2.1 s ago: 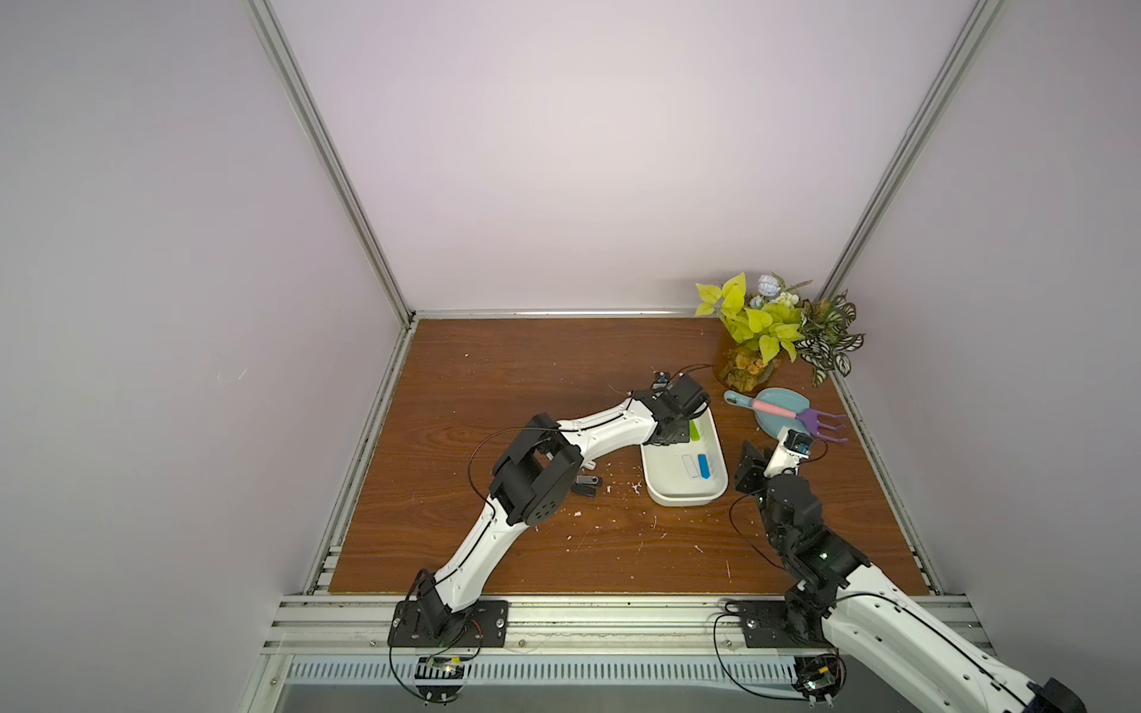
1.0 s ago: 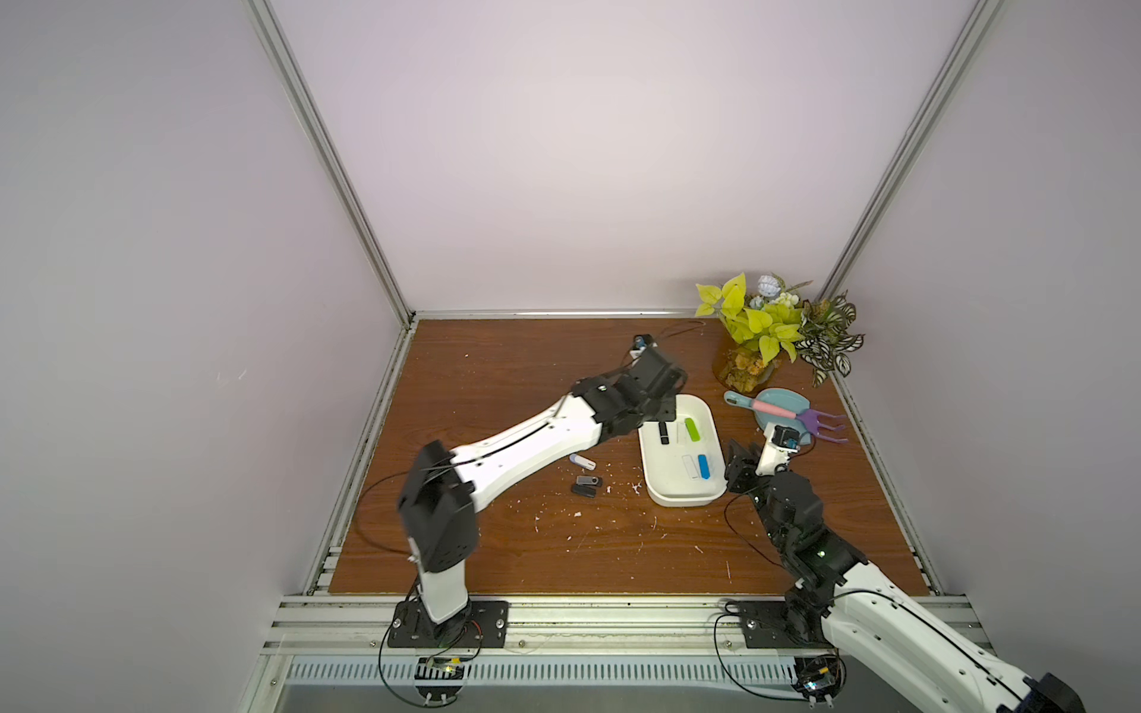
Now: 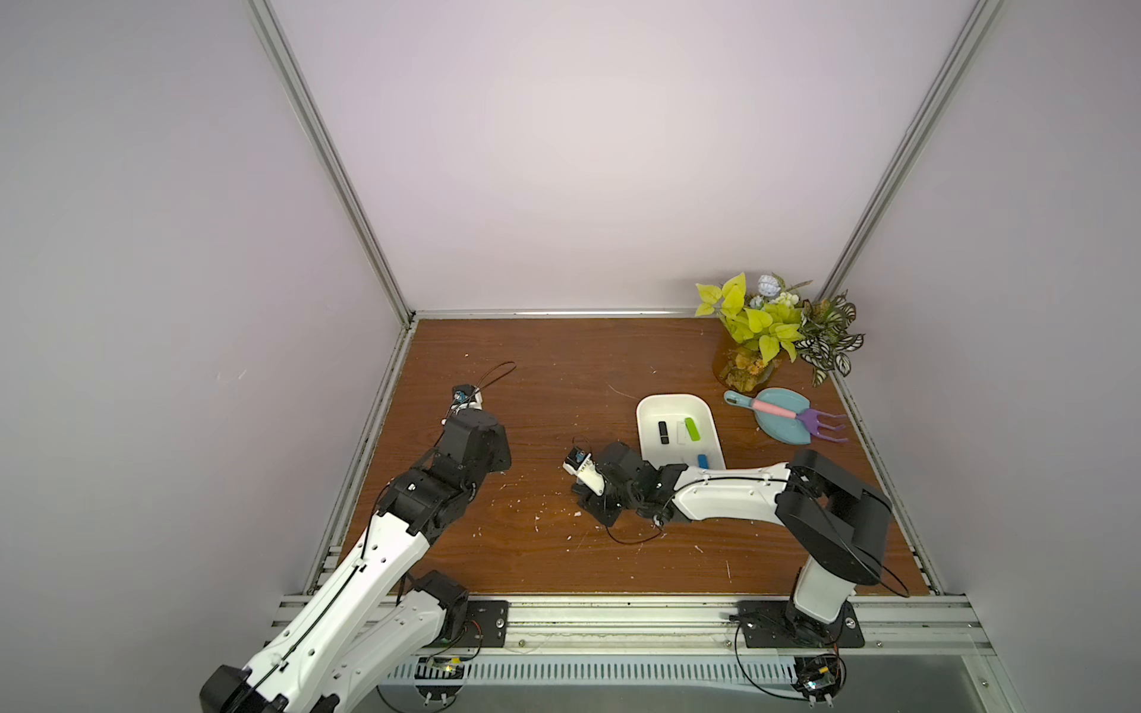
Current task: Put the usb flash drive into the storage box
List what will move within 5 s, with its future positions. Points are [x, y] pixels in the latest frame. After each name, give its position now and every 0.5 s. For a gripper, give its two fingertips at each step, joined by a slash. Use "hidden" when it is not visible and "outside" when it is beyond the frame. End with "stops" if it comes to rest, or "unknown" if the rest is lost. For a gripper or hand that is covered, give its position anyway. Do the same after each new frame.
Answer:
robot's left gripper: [479, 435]/[503, 430] [480, 437]/[504, 432] [482, 437]/[505, 432] [482, 437]/[505, 432] [483, 438]/[507, 433] [483, 438]/[507, 434] [484, 439]/[508, 434] [485, 439]/[509, 435] [510, 446]/[531, 444] [574, 478]/[592, 478] [585, 465]/[603, 464]
robot's right gripper: [580, 501]/[590, 485] [578, 500]/[590, 484] [576, 495]/[583, 485] [576, 489]/[580, 483] [643, 423]/[650, 420] [667, 460]/[674, 459] [669, 464]/[676, 463] [663, 457]/[679, 457] [690, 413]/[710, 411] [701, 429]/[721, 427] [701, 426]/[721, 425]

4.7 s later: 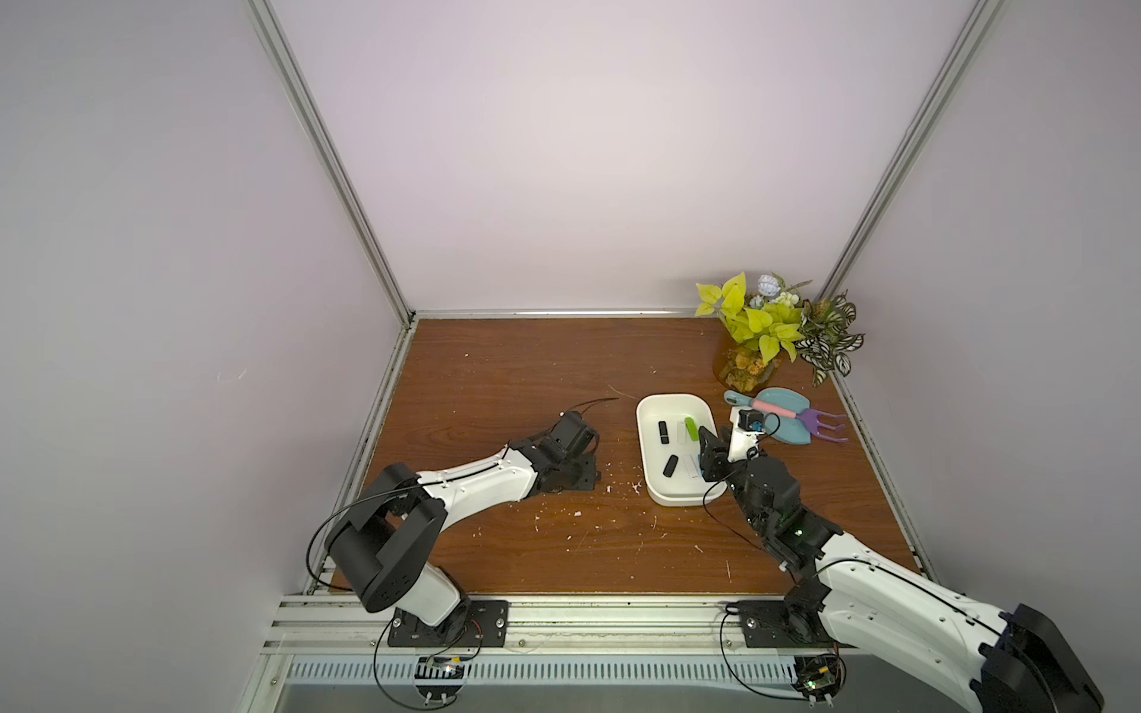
robot's left gripper: [578, 474]/[596, 474] [586, 460]/[605, 459] [580, 458]/[600, 458] [585, 446]/[604, 446] [586, 442]/[595, 442] [594, 436]/[597, 436] [666, 393]/[669, 393] [662, 425]/[665, 425] stops

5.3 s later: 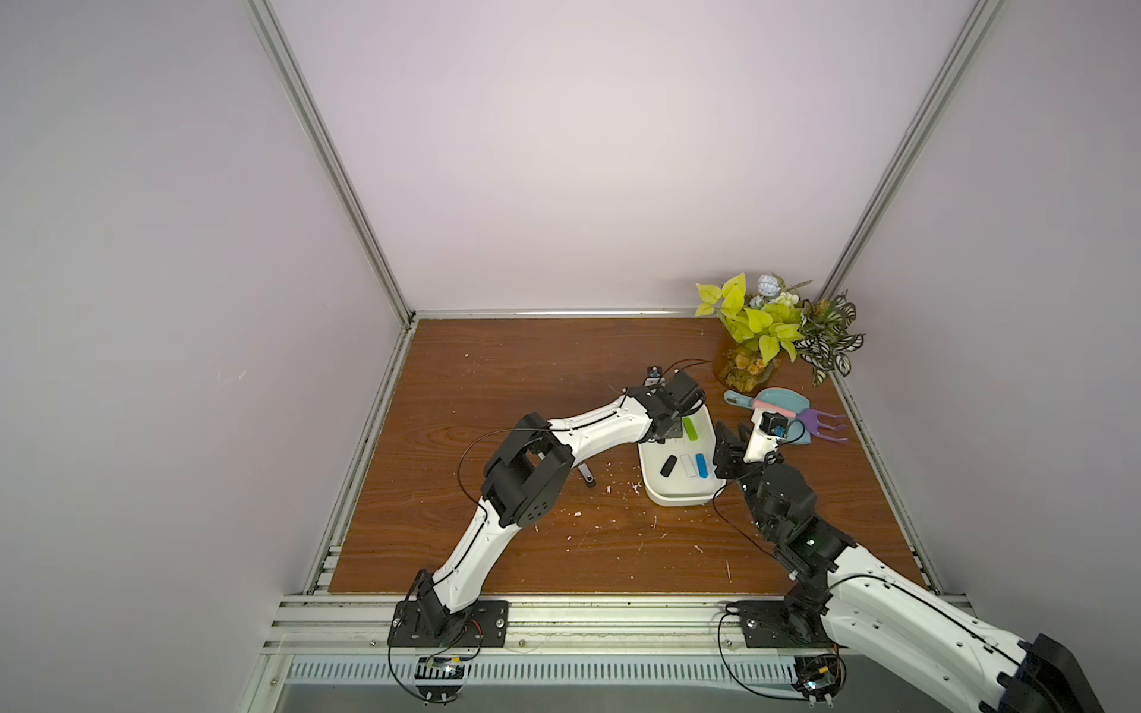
robot's left gripper: [655, 424]/[663, 423] [619, 397]/[637, 394] [558, 465]/[579, 460] [566, 479]/[587, 474] [577, 482]/[596, 479] [583, 477]/[602, 474] [588, 470]/[595, 469] [604, 454]/[607, 454] [677, 440]/[680, 440] [666, 455]/[670, 455] [657, 458]/[660, 458]

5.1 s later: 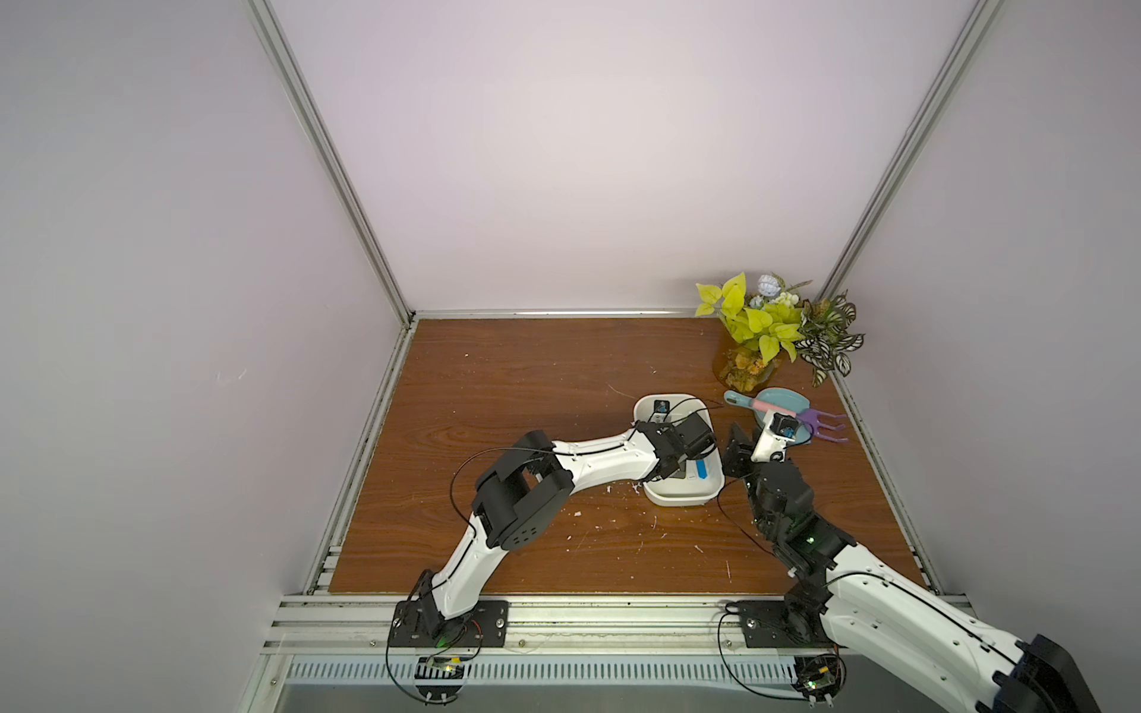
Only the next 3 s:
robot's left gripper: [657, 457]/[659, 457] [653, 457]/[663, 457] [650, 402]/[667, 401] [467, 439]/[505, 429] [441, 435]/[484, 427] [439, 414]/[483, 406] [439, 415]/[483, 407]
robot's right gripper: [733, 423]/[753, 427] [733, 423]/[753, 427] [732, 424]/[753, 428] [751, 417]/[793, 430] [774, 429]/[816, 445] [758, 412]/[803, 420] [756, 409]/[802, 417]

